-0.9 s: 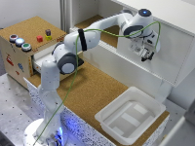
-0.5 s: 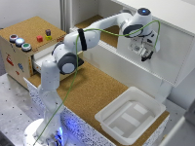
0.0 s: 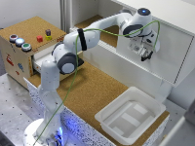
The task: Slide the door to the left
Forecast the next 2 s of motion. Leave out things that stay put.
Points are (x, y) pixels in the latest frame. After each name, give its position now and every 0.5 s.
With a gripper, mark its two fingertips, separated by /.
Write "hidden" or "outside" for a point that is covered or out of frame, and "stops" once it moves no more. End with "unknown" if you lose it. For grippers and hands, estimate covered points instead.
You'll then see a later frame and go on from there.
white sliding cabinet door with black handle: (151, 45) (148, 43) (144, 41) (140, 39) (138, 38)
gripper: (147, 50)/(144, 49) (143, 48)/(140, 47) (140, 47)/(137, 45) (138, 46)/(130, 42) (130, 38)/(121, 33)

